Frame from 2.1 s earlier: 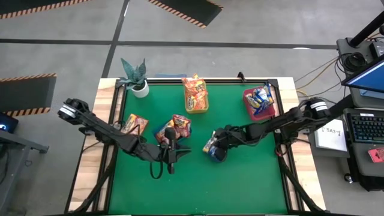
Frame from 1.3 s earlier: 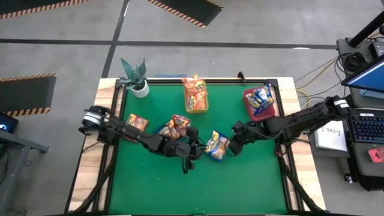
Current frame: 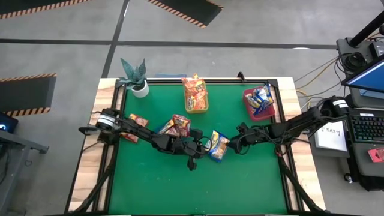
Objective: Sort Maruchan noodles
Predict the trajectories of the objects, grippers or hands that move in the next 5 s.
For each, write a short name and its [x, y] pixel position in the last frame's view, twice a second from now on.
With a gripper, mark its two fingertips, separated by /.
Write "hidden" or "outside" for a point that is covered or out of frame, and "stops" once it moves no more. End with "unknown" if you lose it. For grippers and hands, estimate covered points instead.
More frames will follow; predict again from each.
blue noodle packet: [218, 146] [216, 145] [214, 145] [212, 144] [216, 133] [234, 110] [249, 106] [261, 108] [264, 108] [266, 105] [266, 105]
robot's left gripper: [208, 149]/[208, 150] [208, 150]/[207, 151] [208, 149]/[207, 151] [208, 148]/[208, 149] [200, 145]/[200, 147] [187, 141]/[187, 143] [177, 130]/[177, 132] [173, 115]/[173, 117] [173, 114]/[174, 116] [175, 116]/[175, 118] [176, 116]/[177, 118]
robot's right gripper: [225, 145]/[230, 140] [218, 146]/[221, 141] [213, 145]/[215, 142] [214, 140]/[214, 140] [216, 133]/[216, 133] [234, 110]/[234, 110] [261, 103]/[261, 103] [267, 105]/[267, 105] [273, 102]/[273, 102] [263, 104]/[265, 103] [257, 101]/[261, 99]

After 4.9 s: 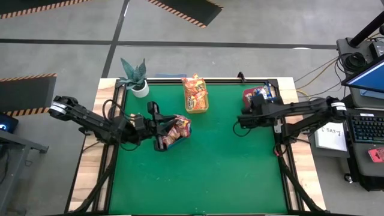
robot's left gripper: [176, 116]/[176, 118] [178, 117]/[179, 119] [179, 117]/[179, 119] [179, 118]/[179, 120] [179, 118]/[180, 120] [180, 118]/[180, 120] [181, 119]/[181, 121] [166, 106]/[167, 107] [150, 112]/[151, 113] [142, 128]/[143, 130] [137, 128]/[144, 133]
robot's right gripper: [258, 102]/[263, 100] [259, 108]/[259, 107] [254, 114]/[254, 114] [252, 114]/[252, 114] [257, 106]/[257, 106] [259, 103]/[259, 103] [255, 108]/[255, 108] [249, 103]/[249, 103] [245, 96]/[245, 96] [245, 92]/[246, 92] [246, 92]/[246, 92]

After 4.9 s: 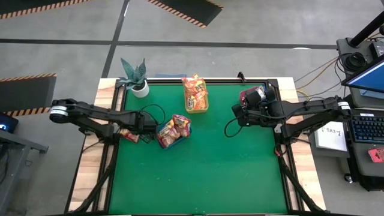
red noodle packet: [134, 128] [133, 126] [133, 126] [131, 123] [132, 123] [132, 123] [133, 124] [133, 125] [134, 125] [142, 121] [155, 121]
robot's left gripper: [137, 129]/[142, 133] [138, 125]/[145, 131] [138, 126]/[142, 128] [136, 121]/[136, 121] [133, 120]/[133, 120] [134, 125]/[138, 133] [136, 130]/[138, 138] [133, 129]/[138, 136] [135, 132]/[136, 134] [140, 129]/[140, 129] [156, 116]/[156, 116]

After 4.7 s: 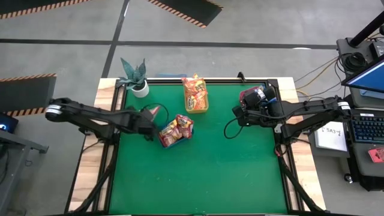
red noodle packet: [148, 118] [160, 123] [172, 127] [175, 129] [177, 129] [174, 130] [177, 130] [173, 132] stops
robot's left gripper: [145, 122]/[145, 122] [166, 120]/[167, 120] [167, 133]/[167, 134] [159, 134]/[160, 139] [172, 128]/[173, 131] [174, 134]/[175, 136] [176, 125]/[177, 127] [171, 124]/[172, 125] [179, 131]/[180, 132] [182, 130]/[183, 131] [183, 135]/[183, 136]

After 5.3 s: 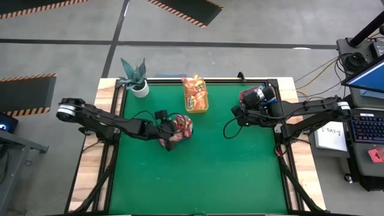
robot's left gripper: [179, 127]/[179, 129] [174, 124]/[174, 125] [176, 125]/[177, 127] [157, 118]/[158, 119] [148, 109]/[149, 110] stops
robot's right gripper: [245, 92]/[245, 92] [244, 92]/[244, 92] [243, 97]/[243, 97] [233, 115]/[233, 115] [248, 113]/[248, 113] [248, 107]/[248, 107] stops

